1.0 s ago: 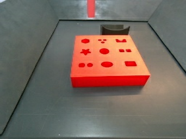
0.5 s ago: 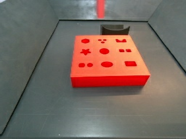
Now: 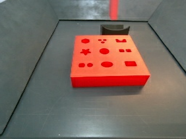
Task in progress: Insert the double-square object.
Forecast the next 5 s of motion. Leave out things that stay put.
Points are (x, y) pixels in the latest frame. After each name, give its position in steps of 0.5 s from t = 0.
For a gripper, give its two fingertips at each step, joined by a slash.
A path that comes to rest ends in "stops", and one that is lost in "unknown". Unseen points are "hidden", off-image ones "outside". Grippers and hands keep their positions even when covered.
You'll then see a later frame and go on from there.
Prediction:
red double-square peg: (114, 9) (125, 13) (134, 15) (136, 18) (131, 23) (126, 28) (129, 29) (133, 27) (129, 30) (127, 34) (127, 36)
gripper: outside outside outside (144, 5)/(130, 4) (134, 19)/(123, 16) (130, 23)/(123, 19) (133, 23)/(128, 19) (137, 21)/(133, 17) (133, 25)/(129, 20) (131, 31)/(128, 25) (130, 33)/(127, 27)

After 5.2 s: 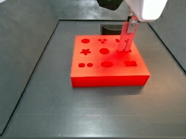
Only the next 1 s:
red double-square peg: (127, 37) (129, 37) (127, 42)
gripper: (130, 33)/(128, 28) (132, 33)/(129, 28) (131, 37)/(128, 32)

